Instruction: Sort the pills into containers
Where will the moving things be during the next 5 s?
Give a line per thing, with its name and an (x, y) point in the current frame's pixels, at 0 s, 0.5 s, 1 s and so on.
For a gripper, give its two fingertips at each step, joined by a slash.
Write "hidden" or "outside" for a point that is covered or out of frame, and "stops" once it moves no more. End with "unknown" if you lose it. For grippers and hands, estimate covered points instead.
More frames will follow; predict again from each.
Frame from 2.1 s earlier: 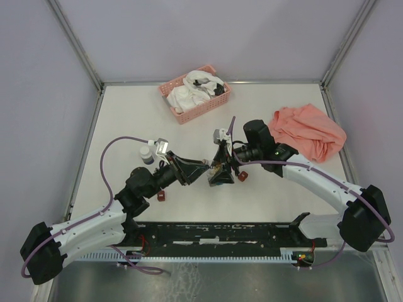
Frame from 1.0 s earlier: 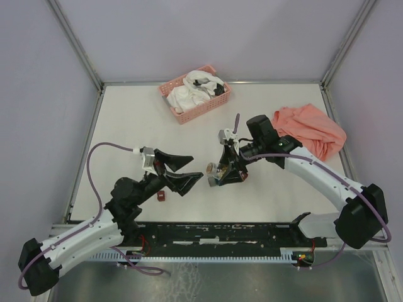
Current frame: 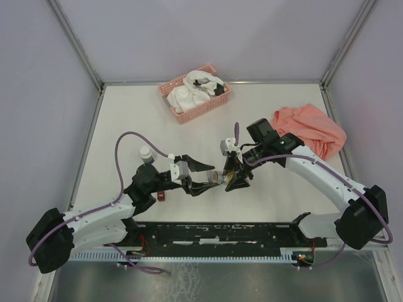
round amber bottle cap: (215, 176) (216, 176) (217, 174) (218, 171) (217, 167) (218, 169) (219, 172) stops
robot's left gripper: (215, 168)/(218, 183) (217, 169)/(219, 182) (217, 171)/(219, 180) (218, 169)/(221, 171) (211, 164)/(216, 166) (200, 165)/(210, 184) (215, 163)/(221, 188) (220, 166)/(222, 184) (221, 168)/(223, 183) stops

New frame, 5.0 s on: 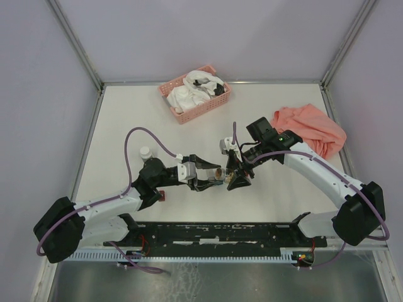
robot's left gripper: (221, 167)/(223, 181) (222, 169)/(223, 180) (215, 170)/(219, 175) (210, 173)/(216, 183) (210, 168)/(218, 193) (222, 162)/(225, 187) (225, 166)/(227, 185) (226, 170)/(227, 181) (222, 172)/(225, 178) (221, 170)/(225, 172) (207, 173)/(216, 188)

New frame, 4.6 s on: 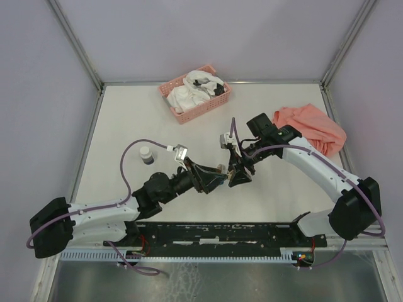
round amber bottle cap: (221, 169) (222, 173) (224, 176) (224, 176) (223, 173) (221, 168) (221, 167) (222, 169) stops
robot's left gripper: (219, 170)/(227, 175) (202, 173)/(212, 194) (221, 164)/(225, 186) (226, 172)/(227, 183) (223, 169)/(226, 176) (218, 167)/(223, 170) (207, 169)/(216, 182) (210, 168)/(216, 194) (220, 163)/(224, 188) (222, 163)/(226, 181) (224, 168)/(225, 177)

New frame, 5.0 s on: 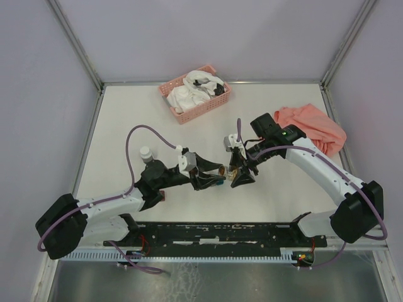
round amber bottle cap: (223, 171) (221, 166) (219, 163) (220, 164) (221, 168) (222, 171) (223, 171) (223, 171) (223, 171) (221, 166) (217, 162)
robot's left gripper: (224, 168)/(225, 176) (217, 166)/(221, 168) (218, 166)/(221, 165) (214, 166)/(223, 165) (202, 171)/(212, 190) (219, 158)/(222, 181) (221, 160)/(223, 180) (223, 162)/(225, 177) (225, 166)/(226, 176) (218, 162)/(221, 167) (216, 163)/(219, 163)
robot's right gripper: (231, 185)/(227, 173) (226, 181)/(224, 170) (226, 179)/(225, 168) (226, 179)/(225, 168) (229, 183)/(226, 171) (231, 185)/(227, 173) (231, 185)/(227, 173) (231, 185)/(227, 173) (231, 185)/(227, 173) (226, 179)/(224, 167) (226, 178)/(224, 167)

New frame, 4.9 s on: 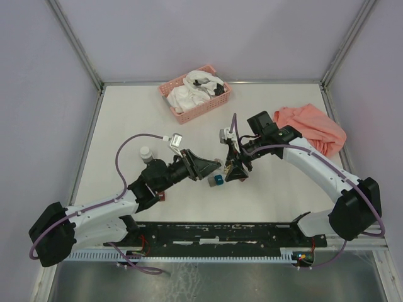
round amber bottle cap: (218, 162) (206, 160) hidden hidden hidden hidden hidden hidden (161, 179) (161, 179) hidden
robot's left gripper: (216, 163)/(220, 163) (208, 163)/(212, 160) (173, 166)/(179, 162) (157, 176)/(164, 171) (153, 180)/(161, 173) (159, 174)/(167, 167) (190, 158)/(194, 159) (215, 162)/(228, 158) (222, 164)/(235, 159) stops

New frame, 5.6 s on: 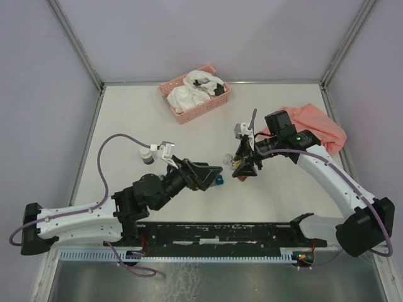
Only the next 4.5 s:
clear glass bottle of yellow pills: (236, 163) (255, 114) (274, 106) (272, 109) (251, 140) (237, 164) (232, 170) (229, 172) (226, 174) (225, 174)
robot's left gripper: (208, 164)/(221, 167) (187, 166)/(201, 177) (183, 168)/(198, 177) (185, 171)/(202, 178) (183, 170)/(200, 175) (180, 154)/(196, 156) (172, 136)/(191, 139) (166, 134)/(185, 137) stops
robot's right gripper: (232, 174)/(231, 162) (241, 125)/(242, 109) (258, 115)/(260, 98) (253, 116)/(257, 101) (239, 148)/(240, 133) (233, 178)/(231, 165) (234, 183)/(232, 172) (229, 183)/(227, 172) stops

